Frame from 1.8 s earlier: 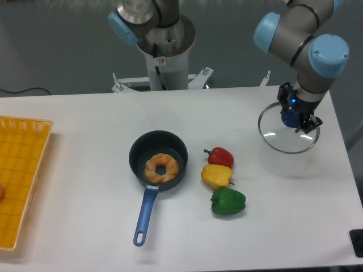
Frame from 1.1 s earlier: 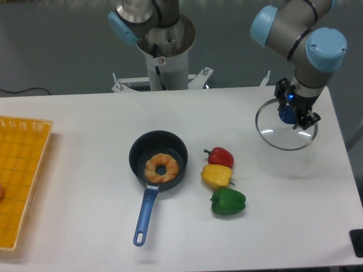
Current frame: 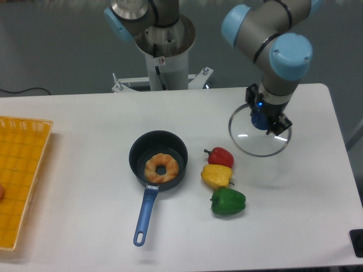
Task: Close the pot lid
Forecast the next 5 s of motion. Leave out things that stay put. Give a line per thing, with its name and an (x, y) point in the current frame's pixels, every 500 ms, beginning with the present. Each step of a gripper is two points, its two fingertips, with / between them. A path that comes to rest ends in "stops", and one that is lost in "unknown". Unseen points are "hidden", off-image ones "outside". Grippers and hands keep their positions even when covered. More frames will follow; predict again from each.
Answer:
glass lid with blue knob: (260, 130) (234, 138) (208, 143) (187, 147) (171, 149) (163, 152) (157, 155) stops
gripper: (267, 130)/(255, 116) (240, 139)/(228, 126) (215, 142)/(203, 129) (190, 147)/(178, 135) (175, 149)/(163, 137) (168, 150)/(157, 138) (163, 154)/(152, 142) stops

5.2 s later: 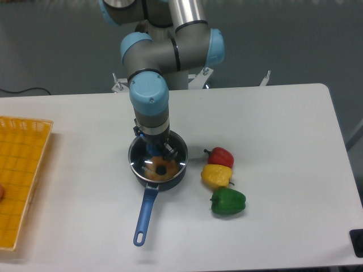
gripper: (164, 156)/(152, 144) (165, 157)/(154, 146) (165, 157)/(154, 146) (165, 158)/(154, 147) (165, 158)/(154, 146) (163, 157)/(152, 145) (163, 157)/(152, 145) (164, 158)/(150, 144) (165, 159)/(149, 142) (167, 159)/(147, 139) (170, 155)/(149, 134)

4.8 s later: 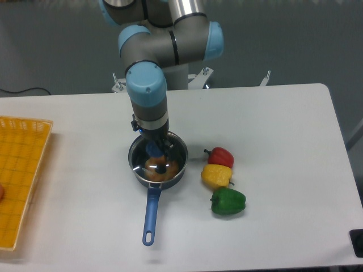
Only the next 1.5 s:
gripper: (168, 158)/(147, 137) (174, 154)/(152, 134) (192, 152)/(169, 132) (234, 144)/(211, 122)

